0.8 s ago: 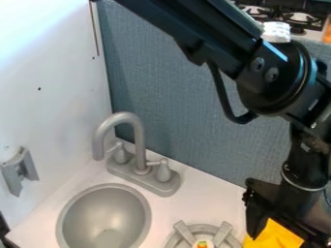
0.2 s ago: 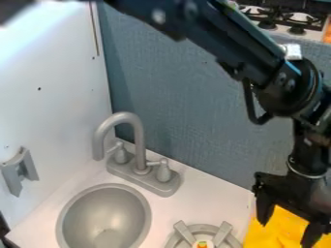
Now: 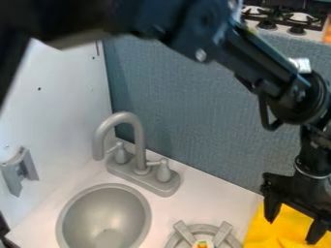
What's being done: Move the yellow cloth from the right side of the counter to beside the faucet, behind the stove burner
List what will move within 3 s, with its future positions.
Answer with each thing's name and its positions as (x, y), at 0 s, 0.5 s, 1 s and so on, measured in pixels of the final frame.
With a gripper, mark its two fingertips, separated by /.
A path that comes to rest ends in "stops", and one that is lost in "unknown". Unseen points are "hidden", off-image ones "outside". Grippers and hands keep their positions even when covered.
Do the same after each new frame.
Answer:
yellow cloth: (291, 233) (291, 233) (290, 232) (278, 227) (225, 208) (206, 199) (207, 198)
black robot gripper: (270, 223)/(310, 244) (274, 228)/(309, 246) (274, 233)/(307, 246) (258, 229)/(291, 242) (196, 205)/(230, 213) (177, 192)/(210, 196) (175, 185)/(210, 191)

